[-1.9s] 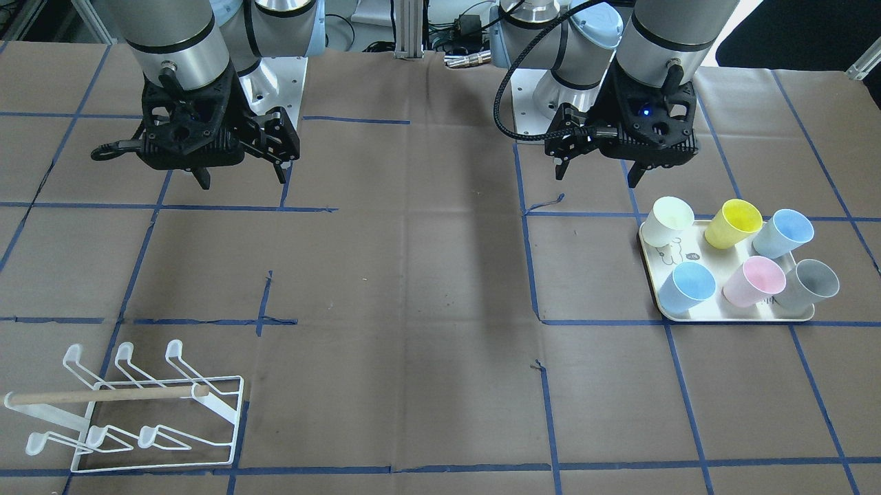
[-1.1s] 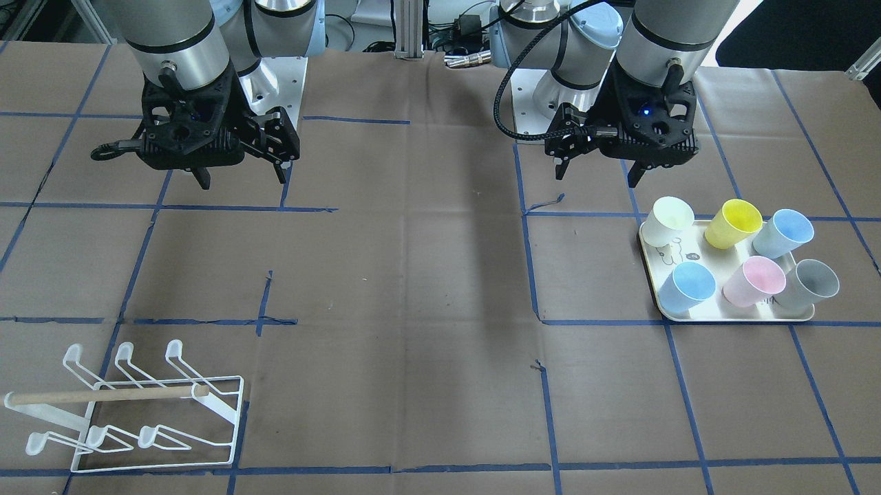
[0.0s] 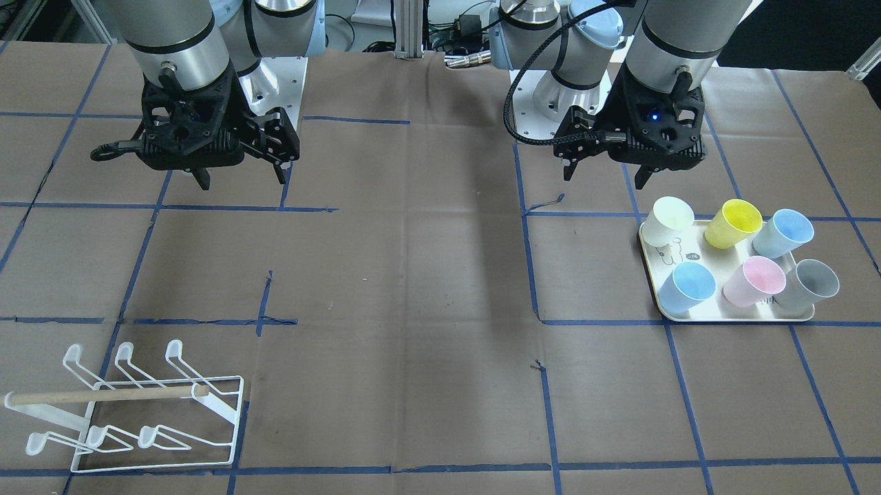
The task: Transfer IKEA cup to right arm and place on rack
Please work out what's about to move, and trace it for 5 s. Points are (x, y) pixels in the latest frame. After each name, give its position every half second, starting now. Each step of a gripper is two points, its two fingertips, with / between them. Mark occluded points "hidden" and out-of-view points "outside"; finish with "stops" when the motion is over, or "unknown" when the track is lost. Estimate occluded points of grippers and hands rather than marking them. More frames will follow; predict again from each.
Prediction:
light blue cup: (687, 286) (687, 286) (687, 286) (687, 286) (687, 286) (687, 286) (687, 286) (685, 286) (683, 286) (713, 271) (743, 256)
robot's left gripper: (634, 184)/(569, 176) (674, 194)/(613, 184) (721, 209)/(664, 199) (717, 237)/(662, 229) (701, 270)/(650, 264) (688, 285)/(640, 281) (695, 284)/(648, 281) (689, 286)/(649, 283) (666, 283)/(661, 282) (677, 271)/(676, 271) (725, 249)/(724, 248)

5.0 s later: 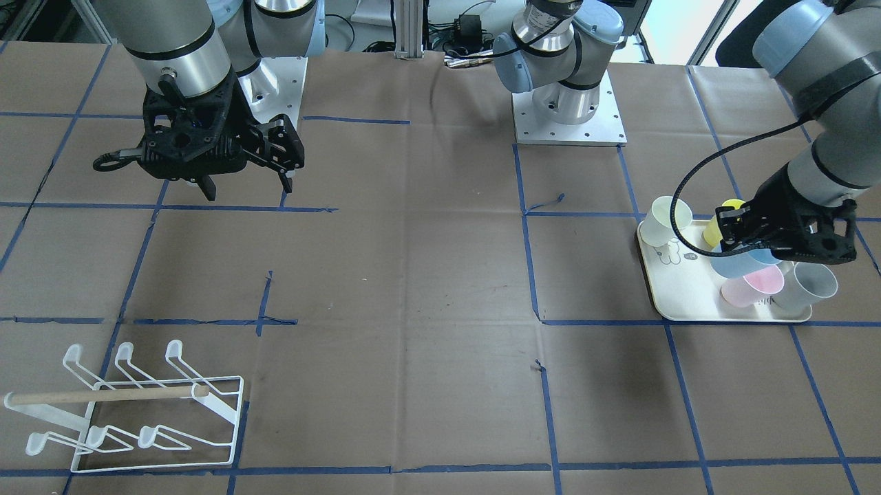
light blue cup: (743, 256) (723, 291) (702, 327) (653, 346) (593, 337) (535, 311) (490, 291) (478, 286) (466, 281) (460, 278) (460, 278)
robot's left gripper: (725, 249)/(724, 248) (734, 259)/(732, 259) (688, 307)/(686, 306) (627, 338)/(625, 337) (556, 314)/(554, 313) (488, 284)/(486, 282) (471, 269)/(470, 267) (457, 258)/(455, 257) (447, 254)/(445, 253) stops
robot's right gripper: (288, 190)/(220, 197) (337, 224)/(272, 243) (384, 233)/(329, 263) (398, 231)/(342, 270) (420, 217)/(369, 259) (412, 221)/(377, 256) (351, 241)/(344, 265) (321, 261)/(330, 278) (370, 279)/(371, 285) (388, 277)/(387, 283) (408, 271)/(407, 276)

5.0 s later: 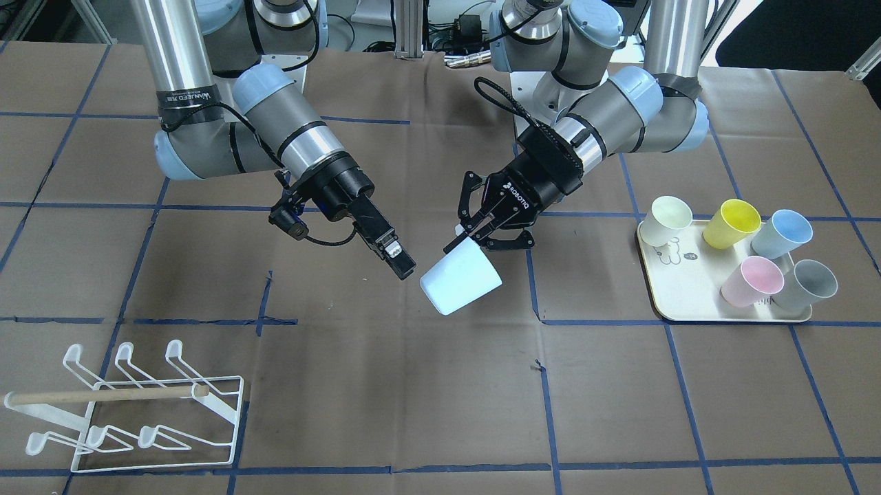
light blue cup: (460, 278) (460, 278) (459, 277) (455, 275) (453, 274) (454, 274) (454, 273) (453, 273) (436, 281) (370, 314) (289, 352)
robot's left gripper: (446, 256)/(445, 254) (445, 255)/(444, 254) (443, 254)/(442, 253) (440, 253)/(438, 251) (439, 253)/(438, 251) (439, 252)/(438, 251) (444, 257)/(437, 249) (466, 272)/(432, 236) (493, 269)/(445, 221) (569, 259)/(512, 221) (617, 252)/(557, 223)
robot's right gripper: (408, 271)/(407, 276) (424, 277)/(422, 279) (431, 283)/(429, 284) (441, 286)/(438, 287) (445, 285)/(442, 286) (450, 288)/(447, 288) (452, 286)/(449, 286) (451, 286)/(448, 287) (437, 292)/(433, 295) (379, 318)/(361, 334) (306, 355)/(264, 374)

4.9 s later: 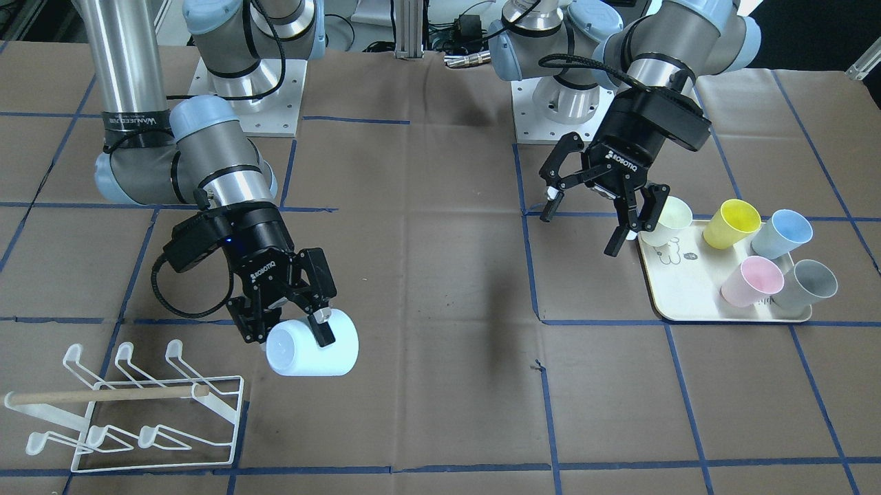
light blue cup: (312, 344) (229, 373) (146, 403) (124, 419) (126, 429) (128, 440) (140, 441) (153, 440) (167, 440) stops
robot's left gripper: (604, 255)/(545, 223) (634, 233)/(571, 211) (636, 190)/(571, 185) (638, 173)/(573, 174) (627, 178)/(565, 178) (625, 176)/(564, 174) (654, 178)/(596, 172) (706, 189)/(653, 183) (705, 186)/(657, 181) (686, 197)/(641, 194) (672, 206)/(629, 204)
robot's right gripper: (328, 344)/(292, 365) (247, 377)/(193, 394) (158, 406)/(98, 418) (136, 431)/(78, 441) (135, 448)/(77, 457) (146, 447)/(91, 456) (153, 447)/(98, 455) (154, 446)/(98, 455) (163, 439)/(90, 450) (157, 436)/(80, 448) (152, 407)/(63, 424)

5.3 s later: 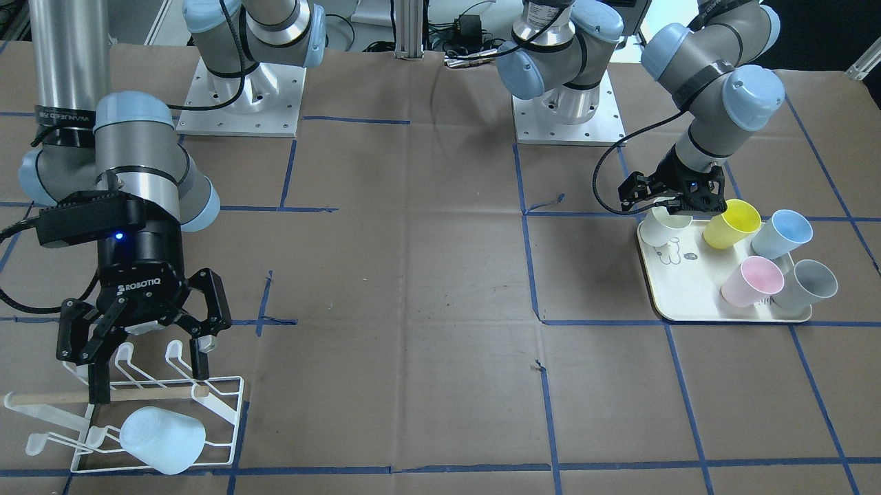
white cup: (666, 221) (669, 222) (672, 222) (683, 224) (740, 232) (797, 240) (769, 297) (710, 330) (628, 322) (547, 313) (516, 318)
robot's left gripper: (667, 212)/(624, 210) (667, 217)/(625, 215) (664, 216)/(639, 215) (664, 217)/(663, 217) (711, 206)/(709, 206) (778, 215)/(776, 215) (752, 285)/(750, 284) (694, 323)/(692, 322) (614, 324)/(612, 323) (530, 287)/(529, 285) (484, 294)/(483, 292)
robot's right gripper: (196, 380)/(103, 404) (283, 342)/(207, 380) (314, 319)/(260, 364) (335, 303)/(300, 348) (352, 300)/(334, 337) (351, 309)/(342, 339) (356, 308)/(351, 336) (367, 305)/(363, 330) (387, 301)/(384, 320) (380, 302)/(379, 317) (368, 307)/(369, 318)

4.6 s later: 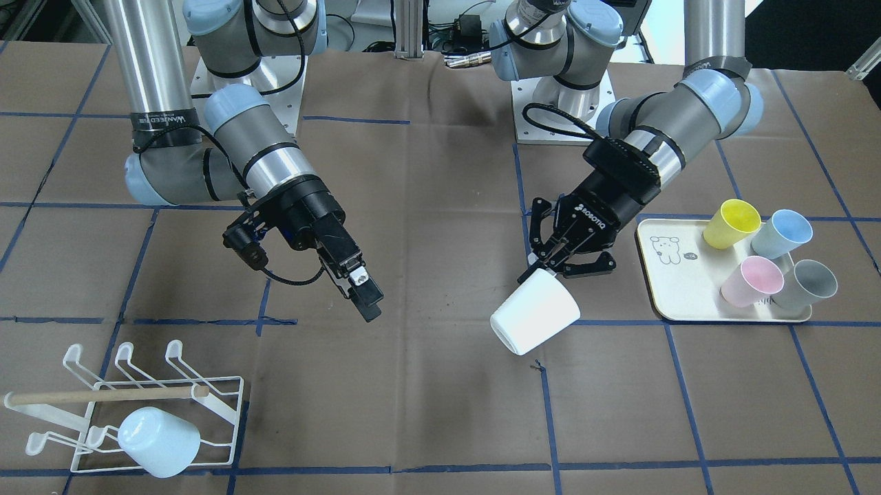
white cup: (535, 312) (513, 319) (490, 327) (481, 327) (478, 326) stops
robot's left gripper: (522, 287)/(520, 285) (481, 296)/(480, 295) (472, 304)/(470, 302) (466, 302)/(465, 300) (464, 300)/(463, 299) stops
robot's right gripper: (377, 303)/(376, 317) (368, 308)/(369, 318) (368, 312)/(368, 321) (376, 318)/(376, 326) (413, 319)/(408, 328) (431, 326)/(424, 333) (443, 326)/(437, 332) (454, 328)/(447, 334) (467, 325)/(459, 331) (471, 330)/(463, 335) (475, 333)/(468, 337)

